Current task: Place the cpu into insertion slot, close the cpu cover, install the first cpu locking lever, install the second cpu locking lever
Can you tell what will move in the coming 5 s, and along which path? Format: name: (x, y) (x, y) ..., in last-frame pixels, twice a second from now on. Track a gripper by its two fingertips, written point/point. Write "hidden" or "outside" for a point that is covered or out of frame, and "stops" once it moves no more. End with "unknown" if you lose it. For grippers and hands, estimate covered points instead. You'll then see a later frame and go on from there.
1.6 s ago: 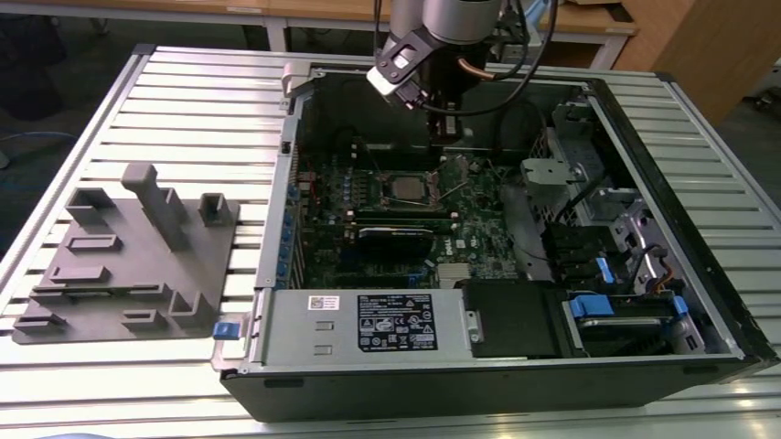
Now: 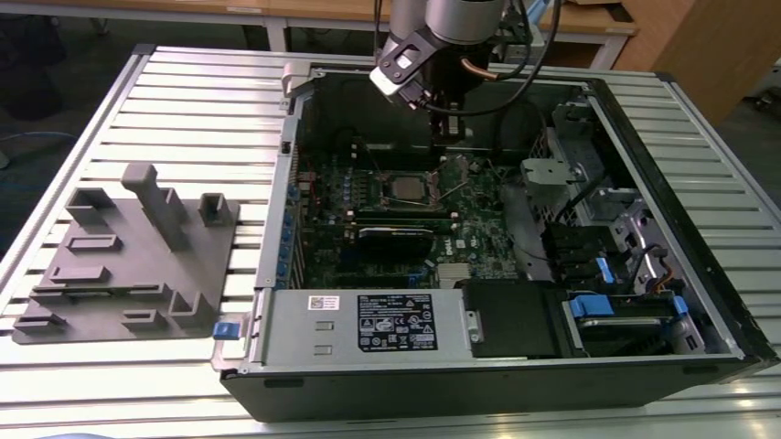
gripper: (436, 163)/(436, 163) (436, 163)/(436, 163) (436, 163)/(436, 163) (437, 163)/(437, 163) (441, 163)/(441, 163) (447, 163)/(447, 163) (454, 163)/(454, 163) stops

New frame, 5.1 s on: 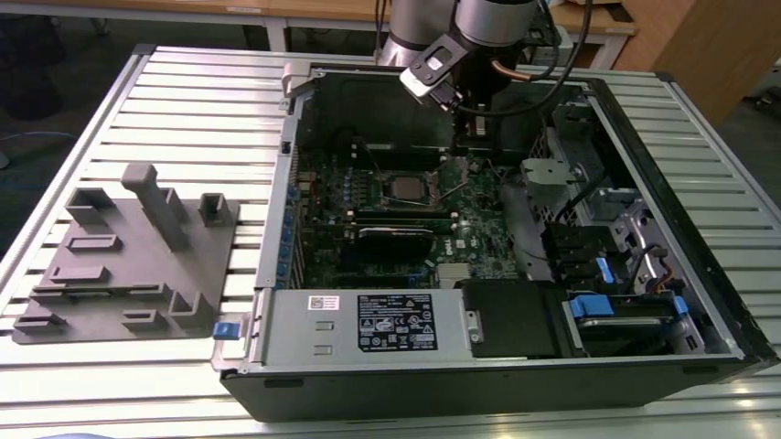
gripper: (457, 163)/(457, 163) (457, 163)/(457, 163) (459, 163)/(458, 163) (461, 163)/(461, 163) (463, 163)/(462, 163) (463, 163)/(463, 163) (464, 163)/(464, 163) (468, 164)/(468, 163) (476, 164)/(476, 163) stops

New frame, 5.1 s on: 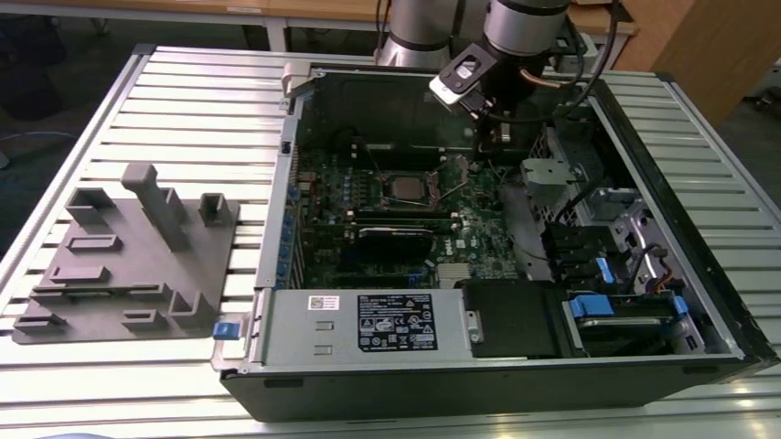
gripper: (477, 168)/(477, 167) (477, 170)/(477, 170) (477, 173)/(477, 172) (476, 176)/(476, 176) (475, 180)/(475, 179) (475, 180)/(475, 179) (475, 180)/(475, 180) (475, 180)/(475, 179) (475, 180)/(475, 180) (471, 180)/(471, 179) (463, 180)/(463, 179)

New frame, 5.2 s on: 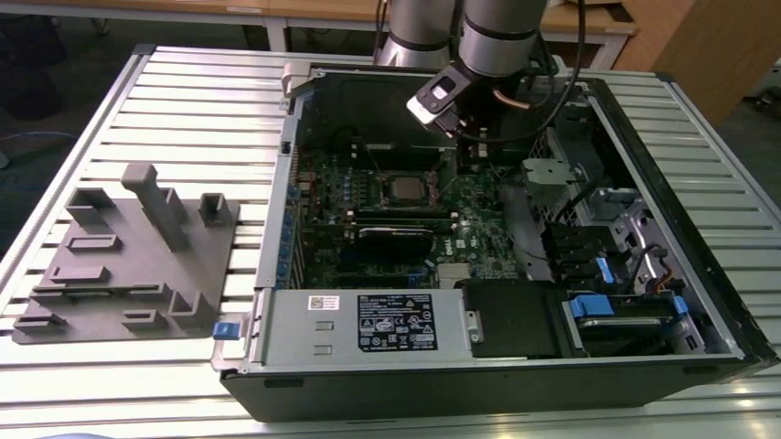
gripper: (459, 180)/(458, 179) (450, 180)/(450, 179) (443, 179)/(443, 179) (439, 179)/(439, 179) stops

